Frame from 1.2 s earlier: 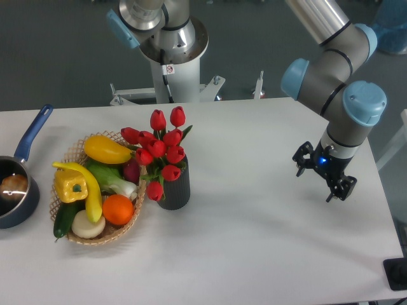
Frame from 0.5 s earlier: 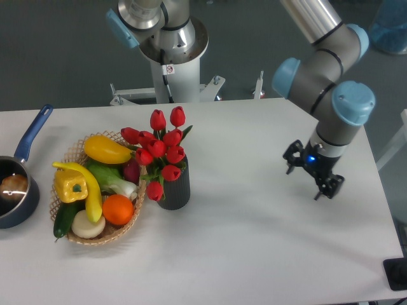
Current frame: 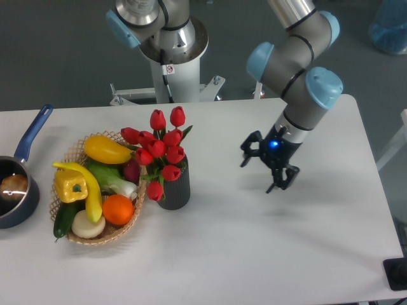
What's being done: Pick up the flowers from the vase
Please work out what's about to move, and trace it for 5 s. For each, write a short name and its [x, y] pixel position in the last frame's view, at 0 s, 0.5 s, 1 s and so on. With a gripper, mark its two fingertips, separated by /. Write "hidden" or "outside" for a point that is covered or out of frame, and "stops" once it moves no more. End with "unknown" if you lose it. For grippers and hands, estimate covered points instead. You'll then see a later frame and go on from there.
bouquet of red tulips: [160, 153] [160, 153] [158, 154] [158, 154] [160, 153] [160, 154] [159, 159] [157, 155] [158, 141] [174, 120] [195, 97]
gripper: [267, 189]/[243, 166] [243, 187]/[218, 162] [205, 179]/[183, 152] [193, 169]/[171, 141] [190, 166]/[167, 137] [183, 165]/[163, 140] [172, 157]/[167, 150] [168, 148]/[165, 145] [166, 136]/[163, 133] [178, 112]/[174, 108] [199, 96]/[194, 92]

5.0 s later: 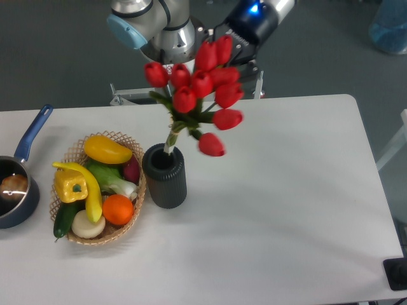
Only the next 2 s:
bouquet of red tulips: [195, 97] [251, 93] [283, 137] [287, 164] [284, 181]
gripper: [199, 96]/[194, 92] [246, 89]/[240, 85] [283, 127]/[278, 124] [279, 162]/[274, 158] [288, 166]/[283, 163]

